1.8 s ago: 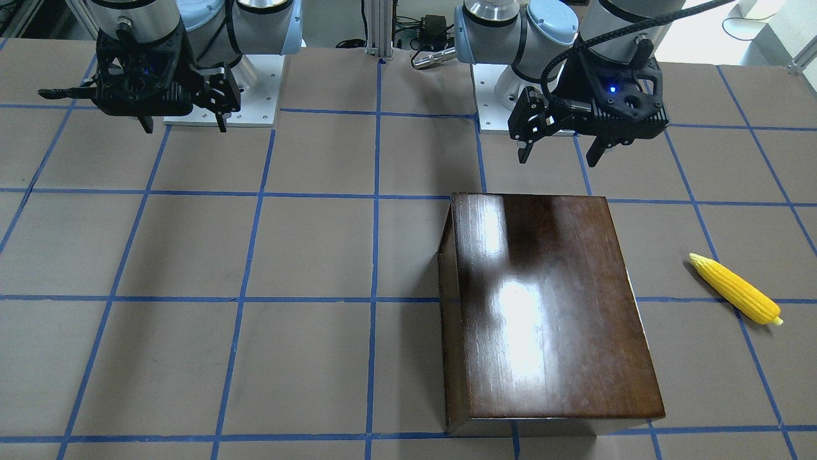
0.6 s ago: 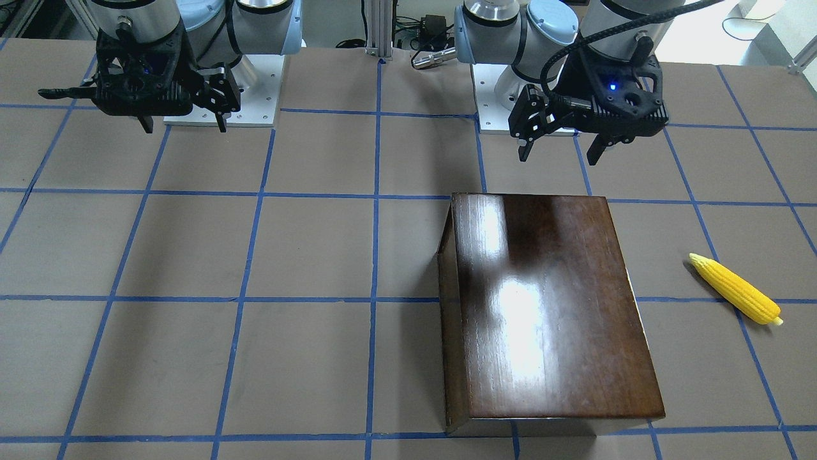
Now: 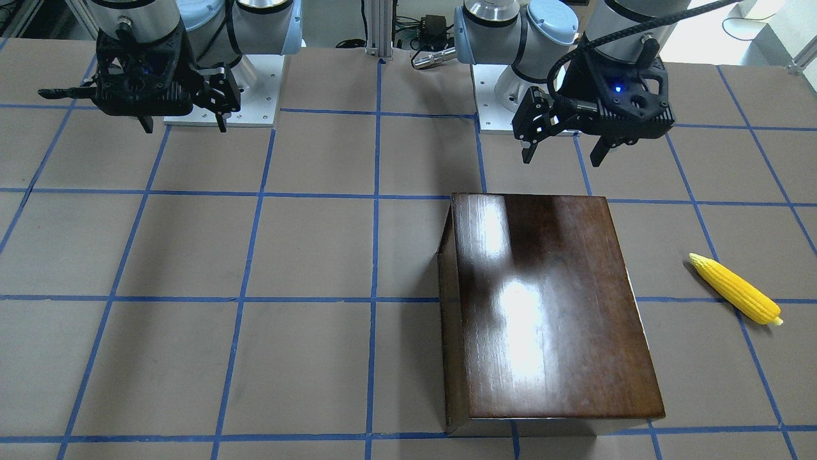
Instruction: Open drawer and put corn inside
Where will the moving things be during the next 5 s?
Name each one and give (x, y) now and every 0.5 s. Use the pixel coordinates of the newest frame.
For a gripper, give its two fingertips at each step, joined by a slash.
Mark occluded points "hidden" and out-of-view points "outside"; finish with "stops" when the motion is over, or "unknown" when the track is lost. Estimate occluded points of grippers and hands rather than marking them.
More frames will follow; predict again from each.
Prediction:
robot's left gripper: (590, 165)/(528, 162) (628, 174)/(567, 173) (714, 185)/(659, 188) (764, 204)/(711, 205) (744, 257)/(697, 256) (715, 288)/(673, 284) (681, 308)/(643, 298) (664, 317)/(626, 305) (658, 321)/(622, 310) (652, 324)/(616, 314) (652, 325)/(617, 315)

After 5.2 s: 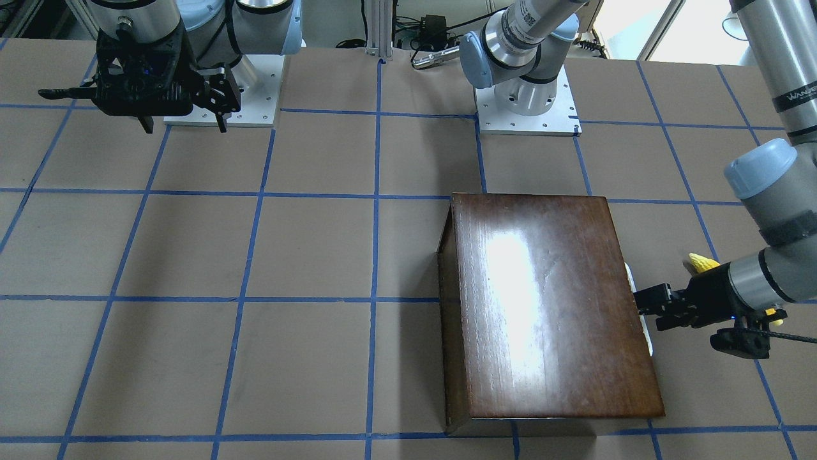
wooden drawer with dark front: (562, 310) (578, 310) (592, 310) (604, 310) (616, 310) (624, 311) (631, 312) stops
robot's left gripper: (654, 325)/(619, 315) (668, 322)/(635, 314) (685, 318)/(653, 311) (698, 313)/(666, 308) (709, 310)/(677, 305) (715, 309)/(683, 305) (723, 305)/(691, 302) (727, 304)/(695, 301) (740, 300)/(706, 297) (778, 277)/(738, 278) (789, 275)/(749, 280)

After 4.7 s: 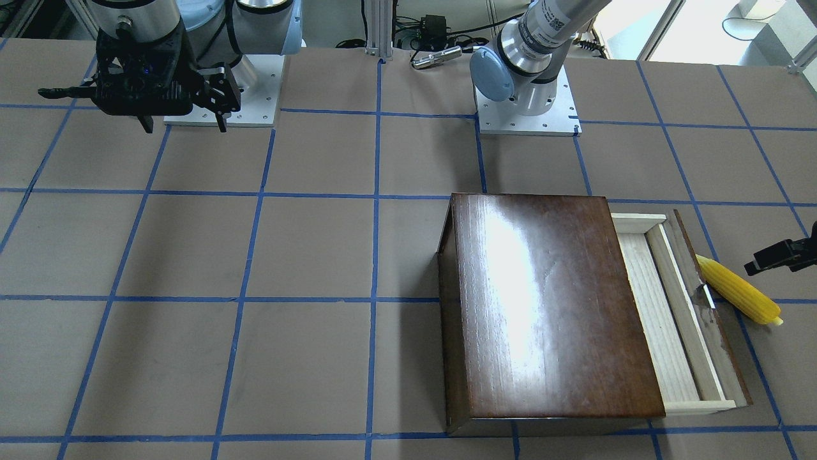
yellow corn cob: (735, 289) (735, 289) (736, 289) (737, 289) (739, 290) (741, 289) (744, 287) (754, 276) (763, 265) (769, 255) (723, 264)
robot's left gripper: (787, 269)/(747, 272) (781, 286)/(741, 290) (755, 297)/(717, 300) (747, 300)/(709, 302) (746, 301)/(716, 303) (739, 303)/(724, 304) (739, 303)/(724, 304) (740, 303)/(737, 303) (766, 287)/(763, 287) (737, 277)/(735, 277) (686, 288)/(683, 288)

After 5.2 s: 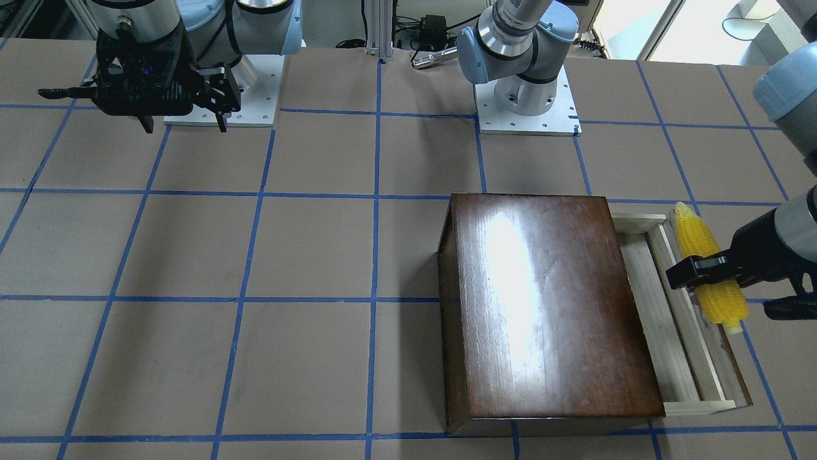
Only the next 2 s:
yellow corn cob: (709, 267) (663, 298) (657, 304) stops
robot's left gripper: (686, 289)/(679, 289) (709, 286)/(664, 287) (712, 269)/(660, 269) (657, 206)/(599, 207) (598, 172)/(535, 167)

